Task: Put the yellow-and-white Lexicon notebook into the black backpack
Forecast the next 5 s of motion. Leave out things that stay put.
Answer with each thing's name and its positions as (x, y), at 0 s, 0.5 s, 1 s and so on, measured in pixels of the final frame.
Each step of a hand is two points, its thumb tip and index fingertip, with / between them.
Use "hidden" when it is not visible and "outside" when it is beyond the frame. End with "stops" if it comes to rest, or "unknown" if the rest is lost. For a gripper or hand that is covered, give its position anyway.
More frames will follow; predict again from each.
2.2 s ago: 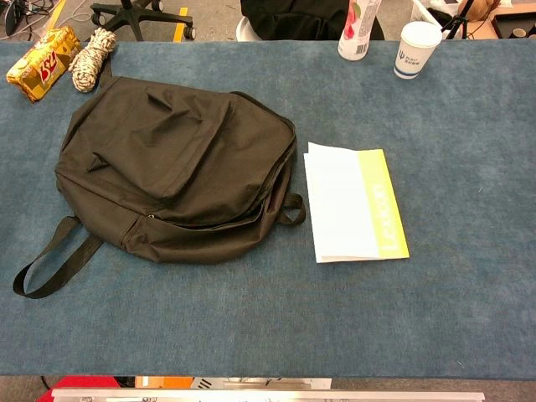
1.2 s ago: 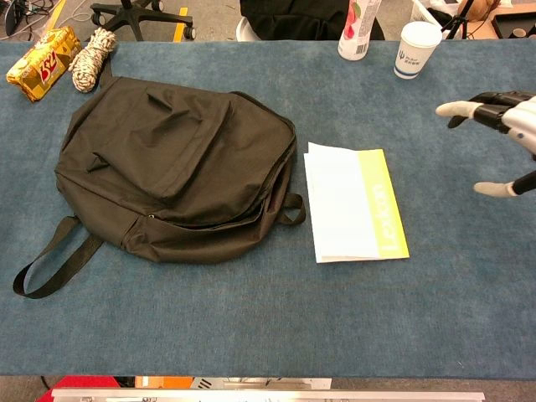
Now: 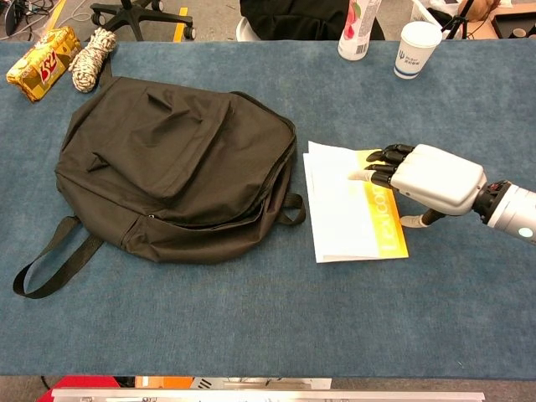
yellow-and-white Lexicon notebook: (354, 203) (353, 203) (346, 200) (324, 195) (309, 190) (315, 182) (351, 149) (412, 97) (448, 71) (457, 71) (461, 71)
black backpack: (176, 169) (176, 169) (175, 169) (172, 168) (168, 167) stops
left robot hand: outside outside outside outside outside outside outside (56, 189)/(94, 117) (138, 202)/(183, 140) (181, 204)/(229, 143) (208, 216)/(252, 159)
right robot hand: (401, 221)/(349, 177) (402, 217)/(351, 172) (390, 214)/(343, 171) (362, 205)/(321, 167) (340, 198)/(311, 177) (351, 189)/(343, 181) (390, 155)/(382, 144) (455, 105)/(449, 90) (490, 82)/(487, 65) (500, 82)/(496, 64) (506, 83)/(501, 64)

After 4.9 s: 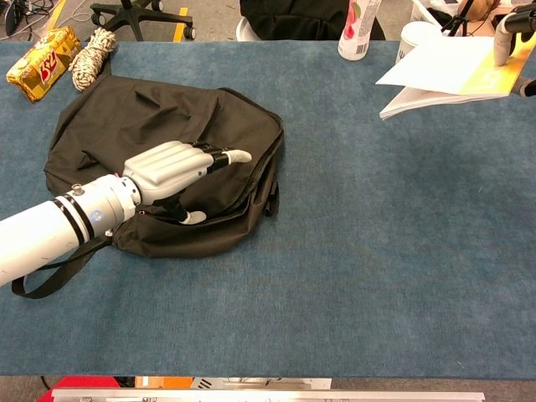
yellow-and-white Lexicon notebook: (460, 71) (464, 68) (467, 65) (458, 70) (416, 82) (317, 105) (257, 109) (215, 110) (186, 106) (174, 112) (179, 123)
black backpack: (164, 167) (164, 167) (164, 167) (166, 163) (172, 149) (175, 139) (176, 138) (175, 137) stops
left robot hand: (204, 216)/(250, 157) (216, 205)/(251, 155) (217, 181)/(236, 142) (194, 135)/(193, 103) (173, 95)/(164, 59) (166, 77)/(153, 35) (165, 75)/(150, 32) (163, 71)/(147, 27) (162, 67)/(144, 23) (161, 66)/(143, 20) (159, 65)/(140, 20)
right robot hand: (504, 83)/(499, 64) (512, 81)/(508, 63) (517, 80)/(512, 61) (507, 83)/(502, 64) (464, 94)/(458, 77) (362, 112)/(356, 99) (300, 114)/(295, 104) (257, 113)/(254, 105) (228, 104)/(225, 97) (217, 110)/(213, 102) (222, 127)/(218, 120)

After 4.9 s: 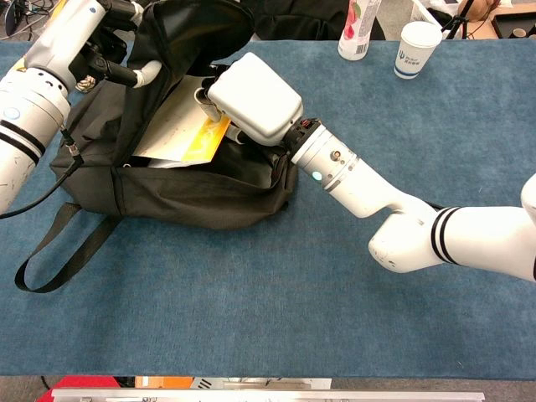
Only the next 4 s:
yellow-and-white Lexicon notebook: (178, 122) (183, 126) (188, 137) (192, 139) (194, 147) (192, 154) stops
black backpack: (175, 133) (175, 133) (175, 135) (176, 138) (178, 151) (178, 162) stops
left robot hand: (159, 64)/(141, 19) (157, 66)/(139, 21) (157, 67)/(140, 23) (158, 72)/(143, 27) (172, 112)/(172, 64) (175, 159)/(206, 92) (137, 131)/(157, 69) outside outside
right robot hand: (221, 126)/(217, 120) (226, 131)/(222, 123) (225, 142)/(193, 94) (256, 128)/(208, 60) (340, 92)/(297, 4) (426, 82)/(394, 7) (483, 93)/(464, 36) outside outside

